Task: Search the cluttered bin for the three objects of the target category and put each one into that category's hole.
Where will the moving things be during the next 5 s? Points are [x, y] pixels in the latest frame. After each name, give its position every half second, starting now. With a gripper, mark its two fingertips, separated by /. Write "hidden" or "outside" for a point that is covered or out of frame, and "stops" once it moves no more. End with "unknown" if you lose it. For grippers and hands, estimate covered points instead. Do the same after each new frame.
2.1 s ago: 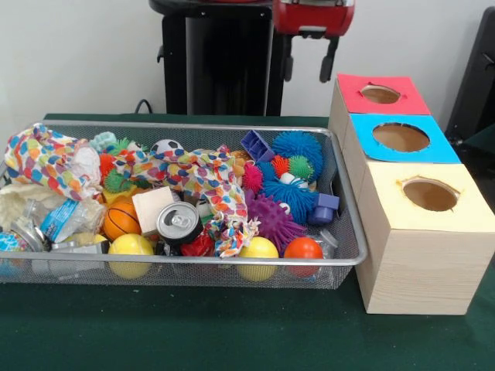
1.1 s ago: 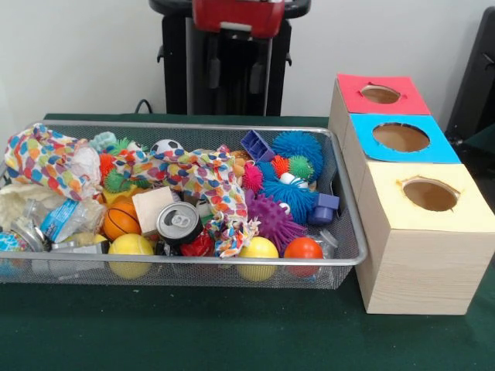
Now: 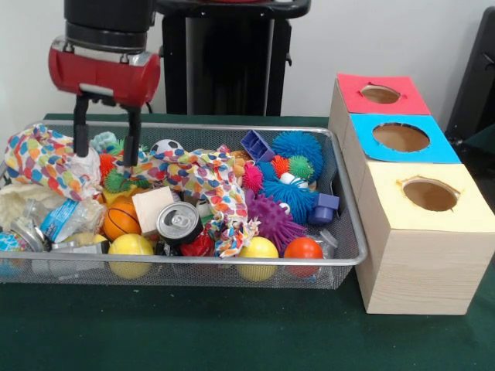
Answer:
gripper: [118, 162]/[82, 155] [128, 192]/[90, 186] [141, 223]/[102, 218] [139, 250]/[98, 246] [168, 264]/[124, 259] [186, 267]/[140, 264] [153, 277]/[106, 272] [127, 275]/[84, 270] [87, 269]/[47, 264] [48, 256]/[9, 249] [62, 235]/[24, 228]

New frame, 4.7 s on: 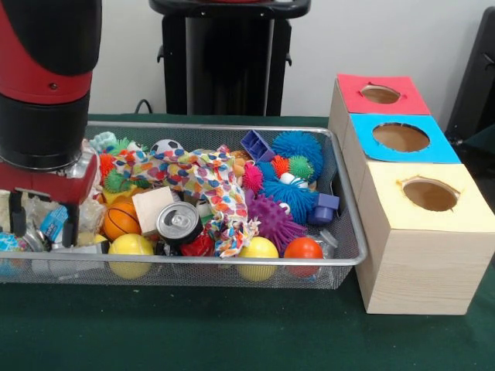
polka-dot cloth: [51, 161] [51, 161] [51, 161] [50, 162] [47, 165] [44, 167] stops
gripper: [55, 247]/[16, 241] [70, 222]/[33, 216] [83, 207]/[46, 201] [86, 204]/[52, 199] [60, 210]/[26, 204] [54, 212]/[19, 206] [53, 212]/[19, 207] [47, 211]/[13, 205] [45, 212]/[12, 206] [48, 213]/[14, 207] [55, 217]/[22, 211]

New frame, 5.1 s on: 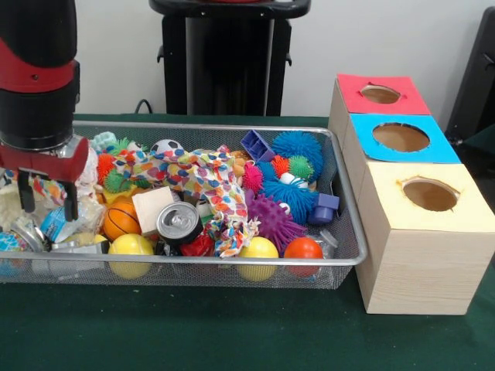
polka-dot cloth: [45, 169] [53, 168] [57, 163] [62, 153] [65, 147] [64, 139] [64, 129] [63, 126] [63, 122] [72, 122] [77, 122]
crushed plastic bottle with blue label: [67, 218] [73, 214] [76, 210] [82, 201] [88, 190] [90, 185] [92, 199] [93, 203] stops
cream knitted cloth: [29, 204] [36, 203] [40, 199] [45, 193] [48, 189] stops
crushed silver can: [29, 235] [32, 233] [34, 230] [40, 227] stops
gripper: [58, 219]/[26, 213] [76, 226]/[45, 221] [75, 218]/[45, 212] [79, 204]/[50, 197] [86, 190]/[57, 184] [90, 166]/[61, 159] [90, 124]/[62, 116] [87, 120]/[59, 112] [85, 116]/[57, 107] [92, 91]/[65, 82] [107, 43]/[82, 33]

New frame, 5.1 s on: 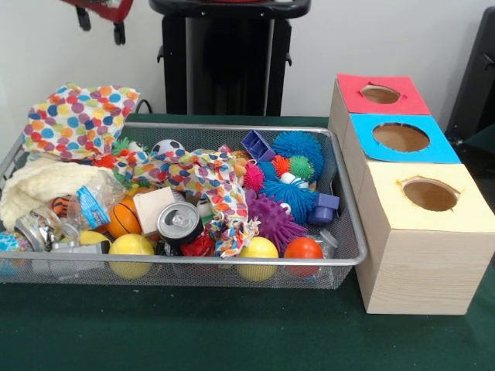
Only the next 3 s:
gripper: [110, 32]/[84, 22] [96, 48]/[71, 39] [58, 80]/[34, 72] [85, 104]/[60, 97] [105, 122]/[79, 118] [114, 143]/[89, 140] [136, 158]/[111, 157]

